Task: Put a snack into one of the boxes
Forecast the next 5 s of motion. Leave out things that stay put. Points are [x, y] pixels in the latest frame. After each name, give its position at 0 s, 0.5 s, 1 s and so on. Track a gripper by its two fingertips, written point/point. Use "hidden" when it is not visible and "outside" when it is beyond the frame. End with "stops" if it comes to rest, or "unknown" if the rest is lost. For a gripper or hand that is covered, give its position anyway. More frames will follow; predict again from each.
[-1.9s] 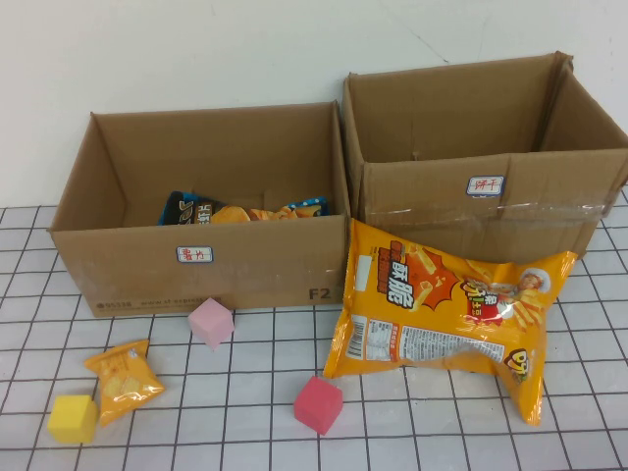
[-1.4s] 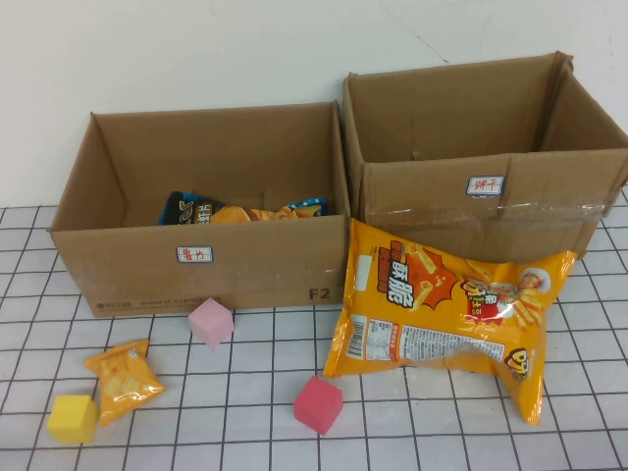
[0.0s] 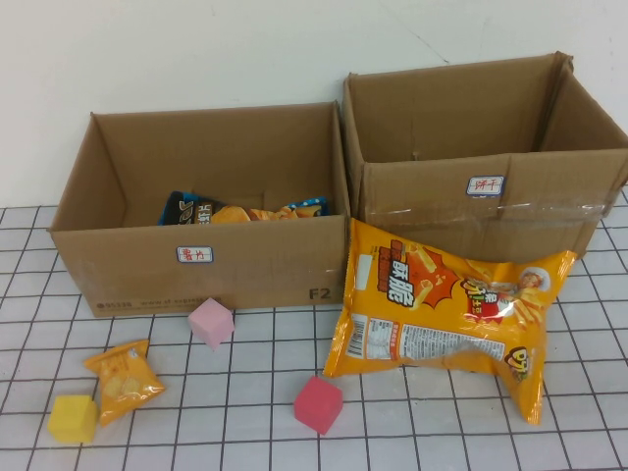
large orange chip bag: [446, 312] [446, 312] [446, 312] [445, 314] [428, 322] [343, 240] [237, 122] [206, 159] [185, 176] stops
red foam cube: [318, 404] [318, 404] [318, 404] [318, 404] [324, 426] [330, 460] [325, 460] stops
robot's left gripper: outside outside outside outside outside outside outside [5, 404]/[5, 404] [32, 397]/[32, 397] [104, 371]/[133, 363] [129, 344]/[181, 328]
robot's right gripper: outside outside [553, 256]/[600, 266] [497, 275]/[534, 289] [497, 289]/[501, 290] [446, 196]/[446, 196] outside [242, 38]/[272, 41] outside [533, 183]/[533, 183] outside

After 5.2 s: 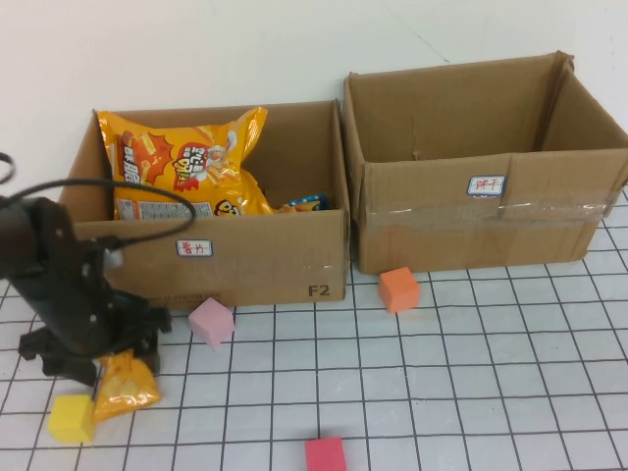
small orange snack packet: [124, 380] [232, 260] [340, 139] hidden hidden hidden hidden hidden hidden hidden hidden
robot's left gripper: [127, 362]/[180, 350] [163, 378]/[200, 377] [350, 174]/[389, 179] [442, 50]/[478, 59] [421, 68]/[426, 71] outside [158, 23]/[158, 23] [59, 316]/[59, 316] outside outside outside

